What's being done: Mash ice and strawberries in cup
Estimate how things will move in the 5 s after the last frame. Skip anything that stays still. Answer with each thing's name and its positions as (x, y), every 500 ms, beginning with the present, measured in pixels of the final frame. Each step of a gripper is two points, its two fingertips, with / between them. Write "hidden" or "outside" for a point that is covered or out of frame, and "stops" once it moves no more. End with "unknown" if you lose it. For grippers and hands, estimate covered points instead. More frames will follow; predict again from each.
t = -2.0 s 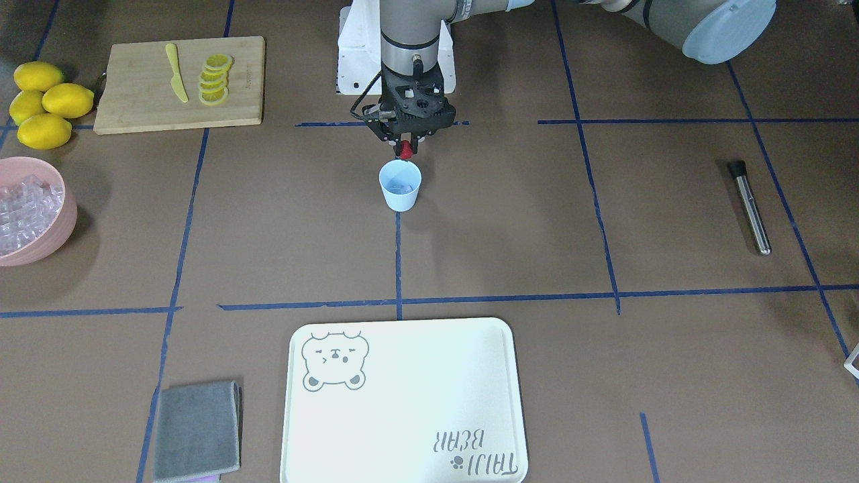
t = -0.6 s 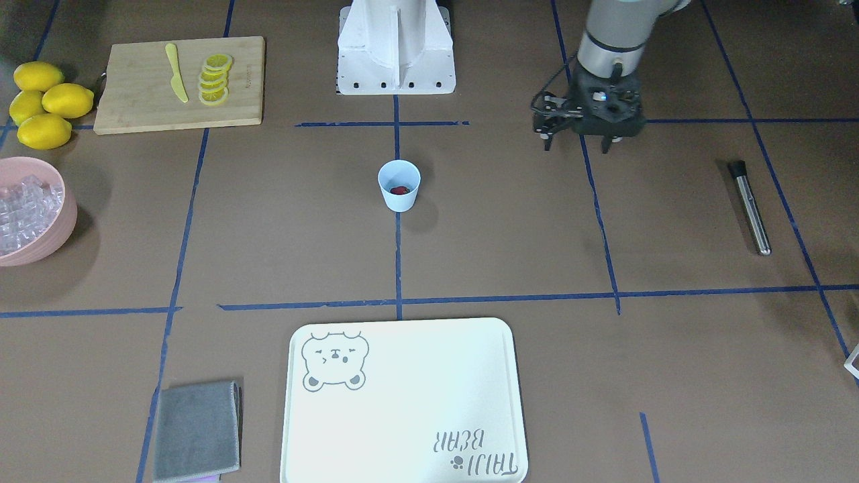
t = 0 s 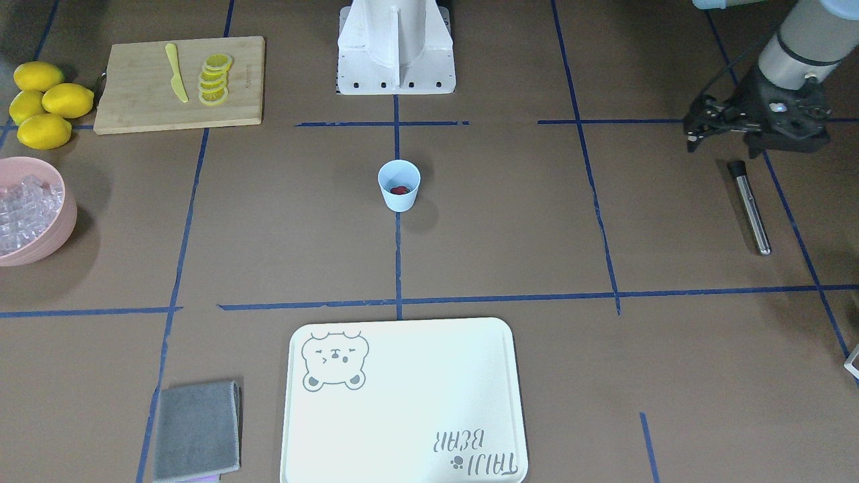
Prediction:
steel muddler with black tip: (749, 207) (749, 207) (749, 207) (749, 207) (749, 207) (744, 205) (735, 201) (726, 197) (666, 184) (584, 167) (507, 148)
robot's left gripper: (747, 156)/(691, 150) (848, 169)/(795, 161) (850, 211)/(804, 207) (804, 234)/(760, 232) (781, 239)/(739, 238) (763, 242)/(741, 241) (751, 243)/(737, 242) (734, 238)/(719, 233) (689, 210)/(673, 201) (563, 179)/(552, 164) (483, 155)/(474, 138)

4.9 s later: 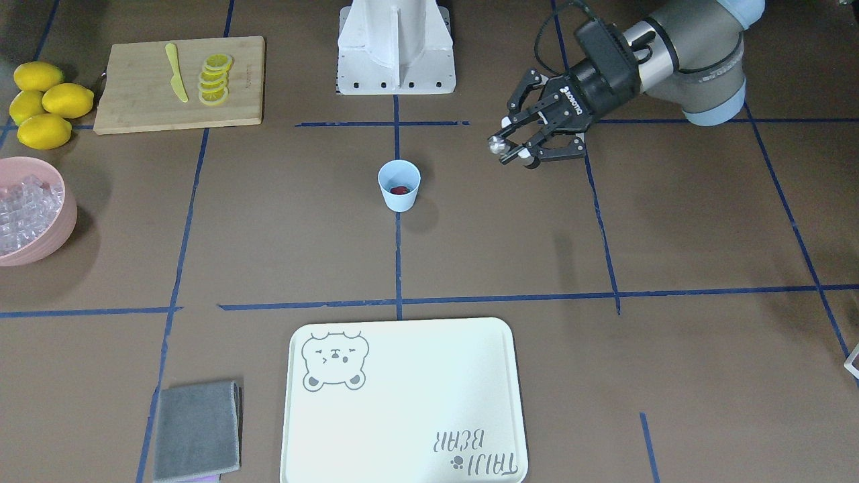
steel muddler with black tip: (515, 153) (464, 124) (424, 109) (406, 121) (400, 129) (399, 135) (404, 141) (417, 148) (431, 155) (462, 160) (535, 160)
robot's left gripper: (496, 161)/(486, 145) (438, 112)/(429, 96) (412, 86)/(404, 72) (392, 100)/(385, 87) (388, 110)/(381, 99) (391, 120)/(384, 109) (383, 111)/(376, 100) (371, 92)/(362, 81) (379, 124)/(370, 114) (435, 171)/(423, 161) (510, 181)/(495, 174)

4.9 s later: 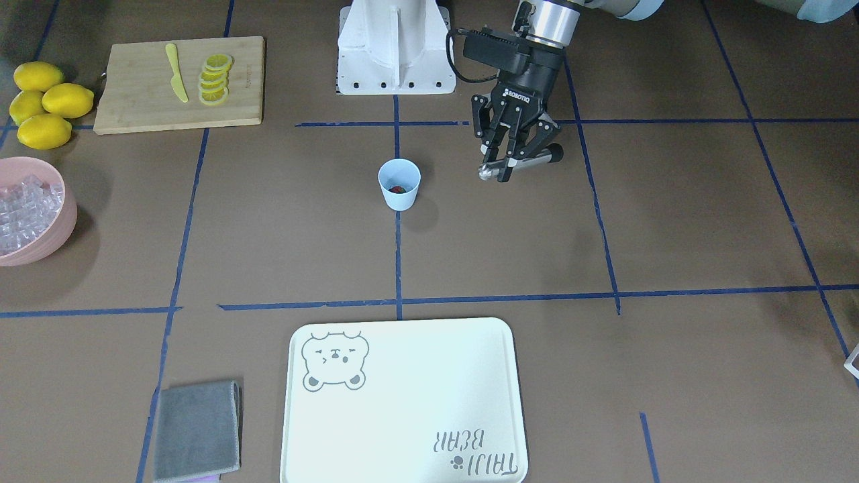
steel muddler with black tip: (522, 162) (599, 151) (676, 140) (741, 137) (754, 168) (760, 187) (757, 193) (755, 199) stops
robot's left gripper: (497, 182)/(483, 175) (593, 175)/(576, 170) (712, 167)/(693, 165) (755, 178)/(737, 178) (768, 214)/(752, 213) (775, 223)/(760, 223) (774, 233)/(758, 233) (785, 231)/(744, 230) outside/(816, 204) outside outside

